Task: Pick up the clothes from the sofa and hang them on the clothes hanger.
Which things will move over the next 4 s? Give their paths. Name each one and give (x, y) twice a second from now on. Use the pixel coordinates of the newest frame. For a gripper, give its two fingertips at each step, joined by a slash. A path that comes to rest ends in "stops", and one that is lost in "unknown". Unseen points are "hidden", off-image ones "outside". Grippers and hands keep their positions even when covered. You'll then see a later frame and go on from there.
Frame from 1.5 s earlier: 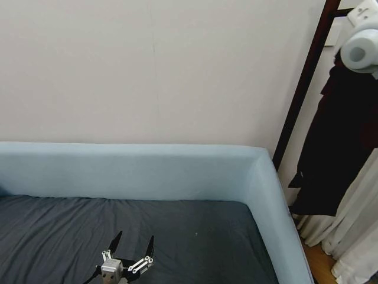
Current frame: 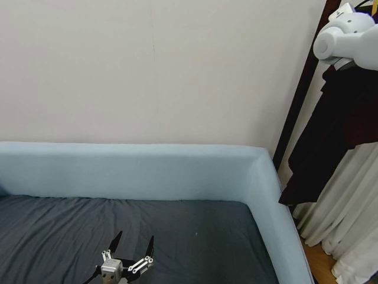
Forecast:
dark red jacket on hanger: (339, 111) (332, 112) (325, 112) (318, 112) (318, 110) (320, 110) (319, 110) (317, 110) (315, 110)
robot's right gripper: outside (374, 51)/(370, 53) (373, 45)/(361, 50) outside/(344, 50) outside/(335, 36) (361, 92)/(323, 95) (350, 149)/(319, 147) (375, 187)/(338, 187) (371, 228)/(335, 225)

